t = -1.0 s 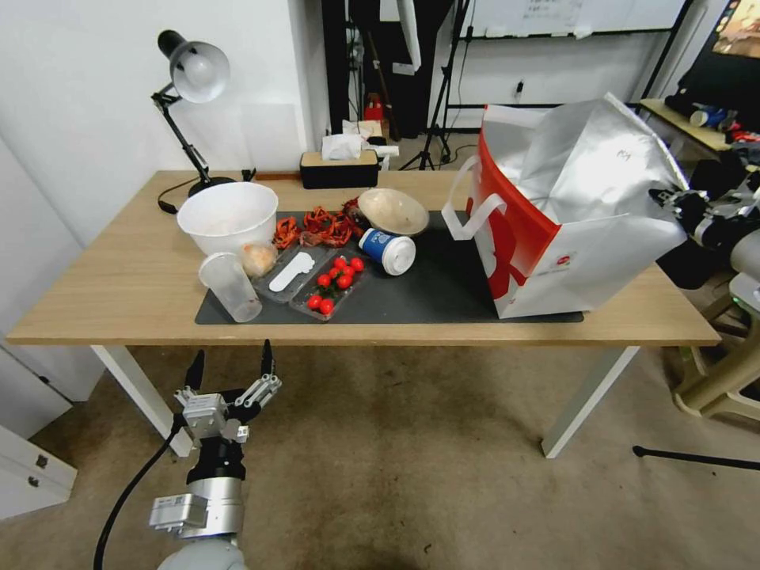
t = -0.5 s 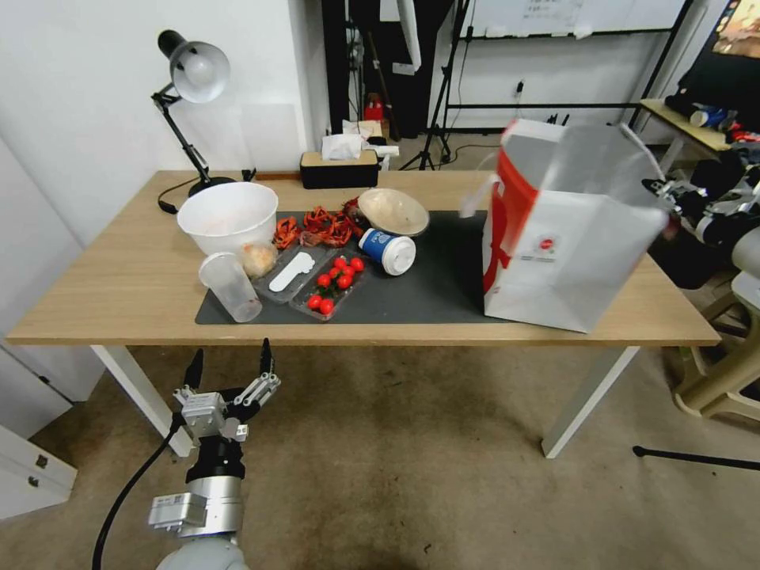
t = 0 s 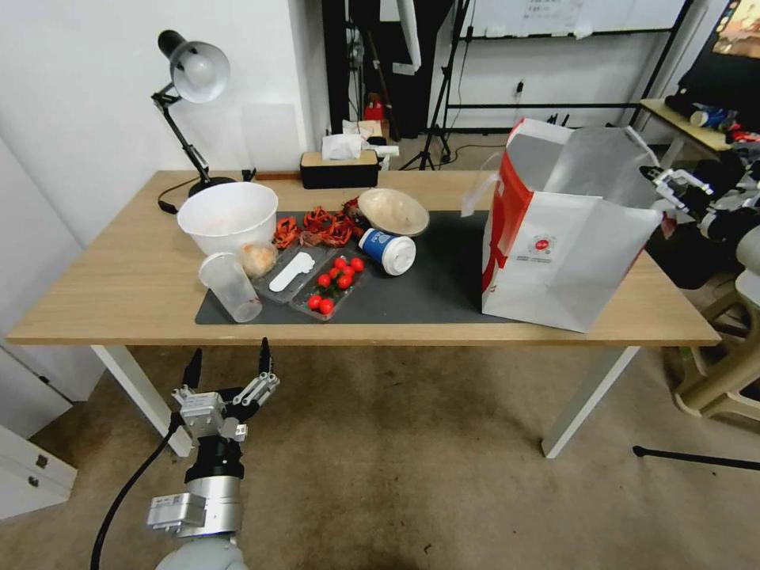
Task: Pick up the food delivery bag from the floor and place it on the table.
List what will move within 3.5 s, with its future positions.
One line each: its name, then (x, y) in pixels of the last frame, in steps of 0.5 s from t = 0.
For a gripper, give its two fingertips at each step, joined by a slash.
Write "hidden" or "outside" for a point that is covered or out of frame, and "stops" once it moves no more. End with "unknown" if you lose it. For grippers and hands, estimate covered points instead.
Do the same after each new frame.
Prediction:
robot's left gripper: (203, 349)/(266, 339) (201, 348)/(264, 337) (207, 340)/(271, 333) (201, 336)/(268, 330) (206, 343)/(273, 338) (214, 359)/(278, 355) (220, 363)/(284, 360) (220, 361)/(283, 359)
robot's right gripper: (677, 201)/(644, 168) (715, 161)/(647, 157) (641, 162)/(579, 174) (621, 191)/(555, 207) (620, 289)/(550, 295) (579, 353)/(515, 353) (571, 355)/(507, 355) (576, 348)/(512, 349)

